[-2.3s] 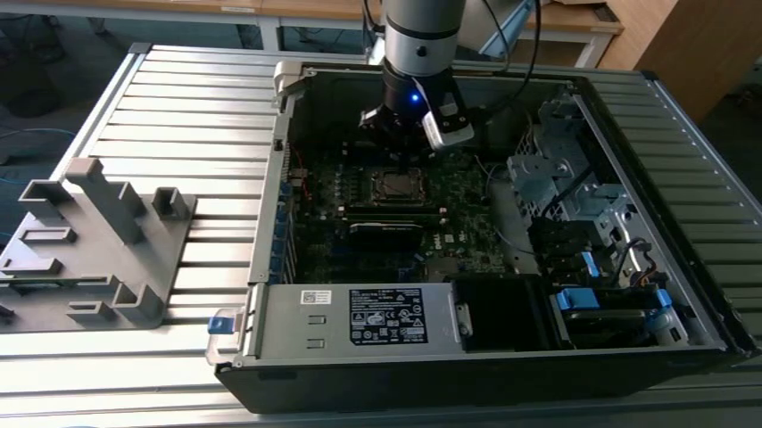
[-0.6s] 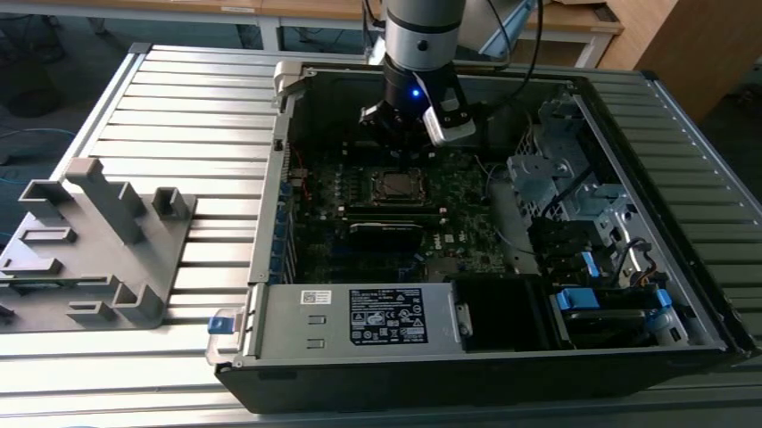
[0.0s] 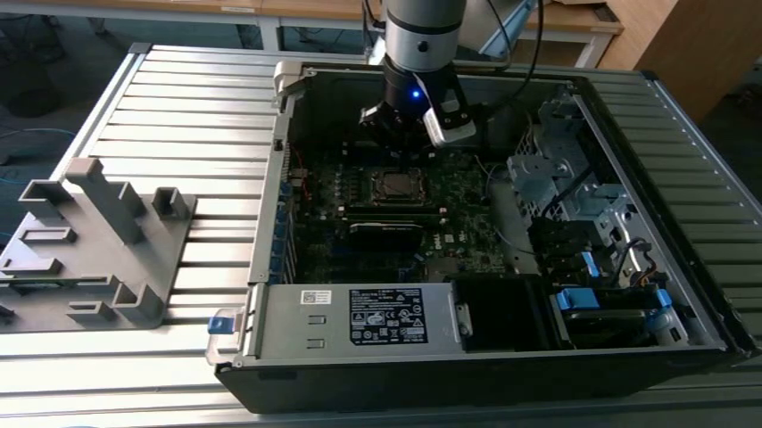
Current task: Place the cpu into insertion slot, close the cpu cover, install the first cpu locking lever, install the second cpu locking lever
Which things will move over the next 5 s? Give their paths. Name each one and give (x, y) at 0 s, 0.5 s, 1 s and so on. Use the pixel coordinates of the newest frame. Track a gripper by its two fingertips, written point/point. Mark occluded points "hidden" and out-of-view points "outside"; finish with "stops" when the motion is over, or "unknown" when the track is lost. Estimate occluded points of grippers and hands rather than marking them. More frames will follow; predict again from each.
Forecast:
gripper: (406, 170)/(406, 170) (406, 173)/(406, 173) (407, 176)/(406, 176) (407, 179)/(407, 179) (408, 182)/(407, 182) (408, 185)/(408, 185) (408, 186)/(407, 186) (403, 187)/(403, 187) (400, 187)/(400, 187) stops

